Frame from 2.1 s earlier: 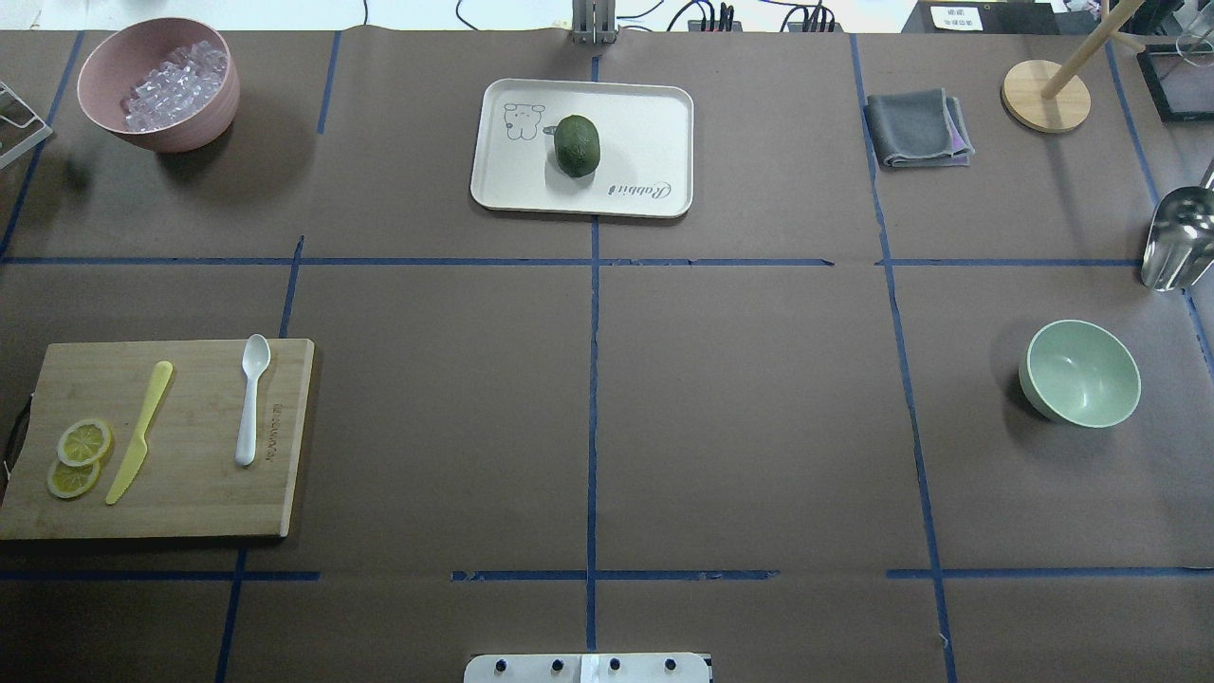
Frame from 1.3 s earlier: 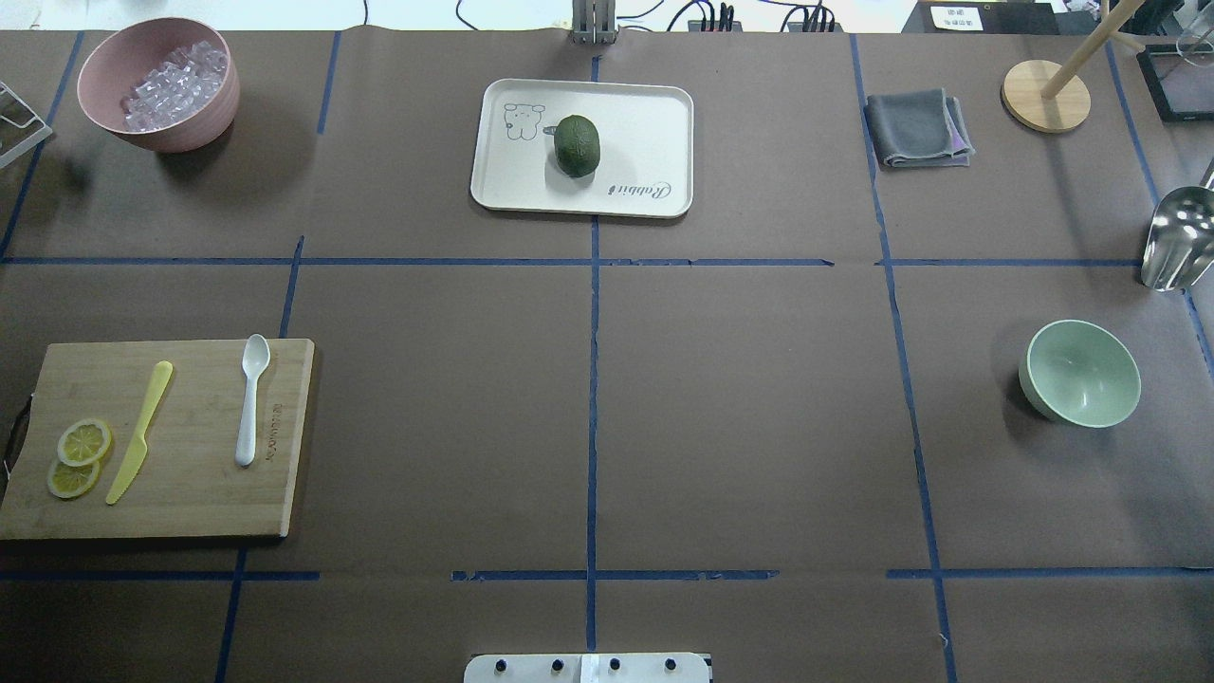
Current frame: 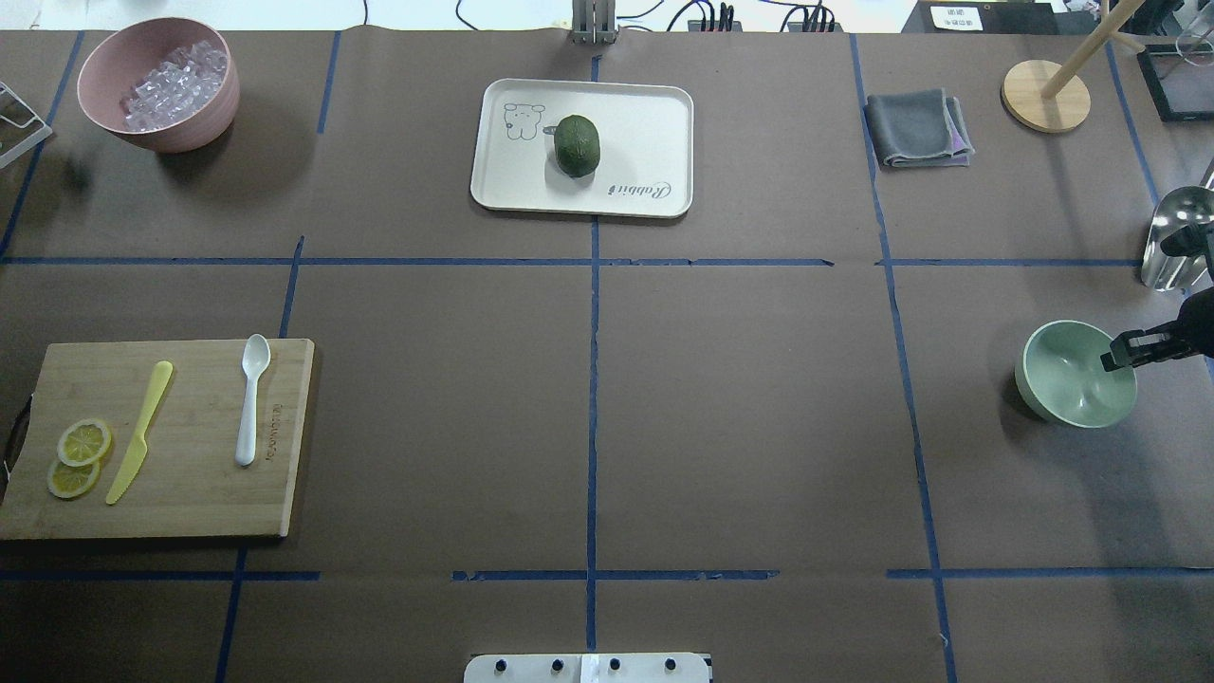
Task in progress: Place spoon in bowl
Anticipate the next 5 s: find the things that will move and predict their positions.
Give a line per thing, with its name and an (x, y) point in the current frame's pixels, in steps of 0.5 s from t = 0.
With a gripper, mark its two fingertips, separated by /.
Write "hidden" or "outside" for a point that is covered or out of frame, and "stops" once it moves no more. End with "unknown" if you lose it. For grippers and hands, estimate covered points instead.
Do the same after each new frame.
green bowl: (1075, 374) (1047, 350) (893, 283) (696, 290) (645, 316) (610, 344) (579, 370) stops
robot's left gripper: outside outside outside outside outside outside outside outside outside outside outside/(19, 281)
robot's right gripper: (1097, 365)/(1120, 362) (1090, 351)/(1093, 351) (938, 293)/(941, 294) (746, 306)/(749, 307) (639, 359)/(642, 361) (625, 387)/(628, 388) (626, 387)/(632, 389) (650, 296)/(705, 314) (867, 177)/(944, 178) (1160, 195)/outside outside

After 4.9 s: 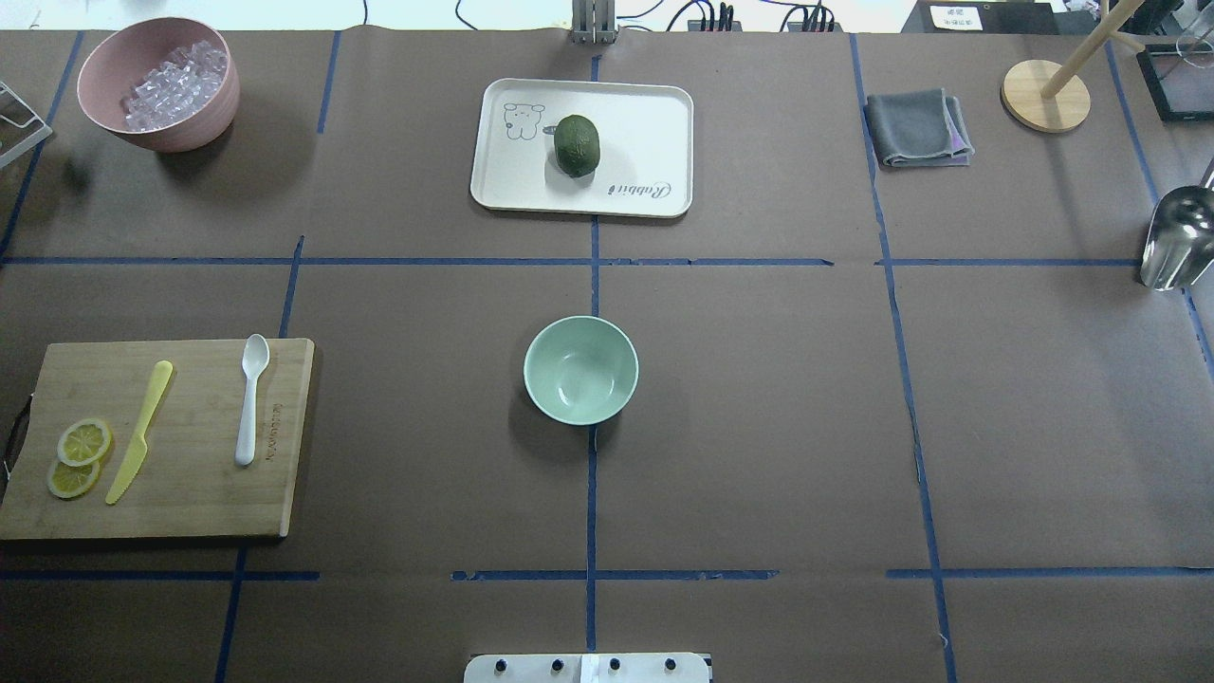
robot's left gripper: outside (66, 315)/(145, 320) (177, 370)/(253, 371) (206, 393)/(279, 395) (211, 401)/(284, 404) (221, 416)/(288, 419) (229, 420)/(277, 423) (224, 415)/(272, 417) (217, 408)/(262, 409) stops

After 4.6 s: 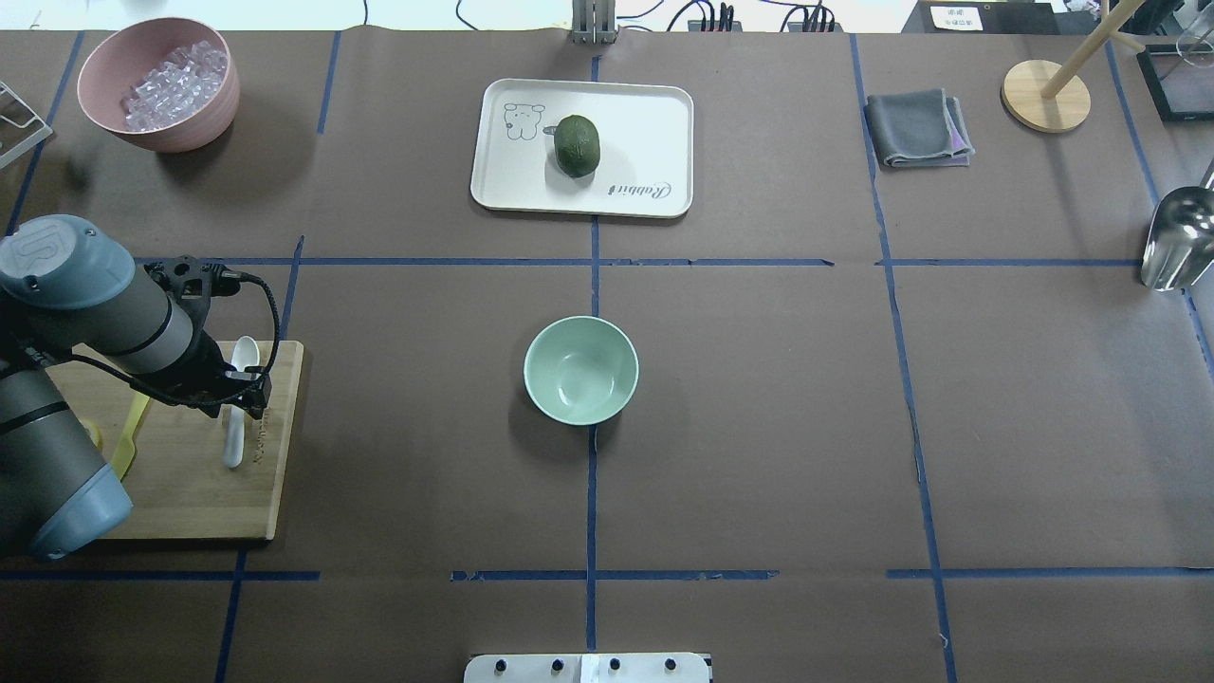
white spoon: (239, 397) (241, 395) (269, 390) (353, 377) (436, 363) (514, 367) (578, 386) (573, 394) stops
robot's left gripper: (218, 411)/(257, 411) (230, 412)/(248, 412) (236, 406)/(249, 406) (286, 371)/(299, 373) (408, 358)/(421, 361) (525, 379)/(537, 383) (565, 398)/(577, 403) (541, 383)/(593, 400) (471, 337)/(536, 357) (303, 274)/(369, 293) (26, 243)/(98, 258)

